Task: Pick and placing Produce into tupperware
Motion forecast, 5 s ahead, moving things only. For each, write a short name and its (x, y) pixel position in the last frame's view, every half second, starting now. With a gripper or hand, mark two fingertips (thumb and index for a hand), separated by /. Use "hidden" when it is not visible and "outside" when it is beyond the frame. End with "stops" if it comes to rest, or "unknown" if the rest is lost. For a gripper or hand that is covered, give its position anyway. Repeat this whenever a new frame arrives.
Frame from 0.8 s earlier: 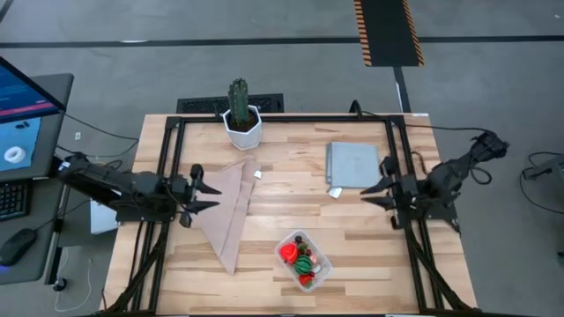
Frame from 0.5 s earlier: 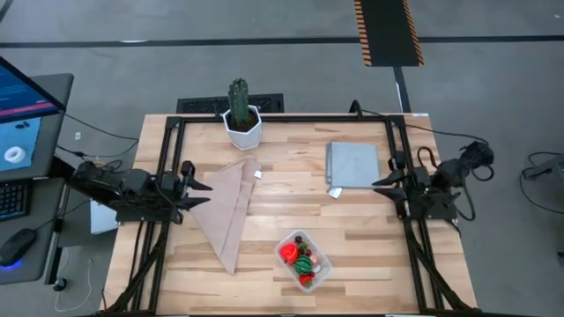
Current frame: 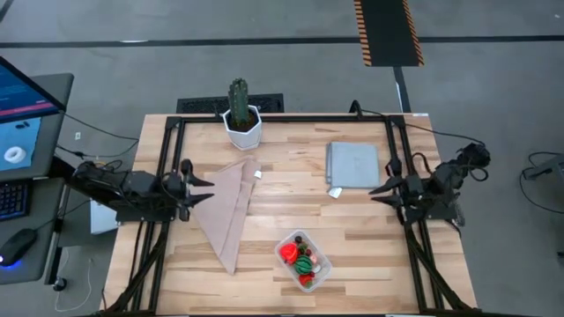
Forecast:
human hand: outside outside outside outside outside (29, 259)/(2, 262) (27, 257)/(9, 247) (25, 257)/(10, 239) stops
robot's right gripper: (372, 198)/(370, 192) (359, 196)/(359, 191) (357, 201)/(356, 196) stops

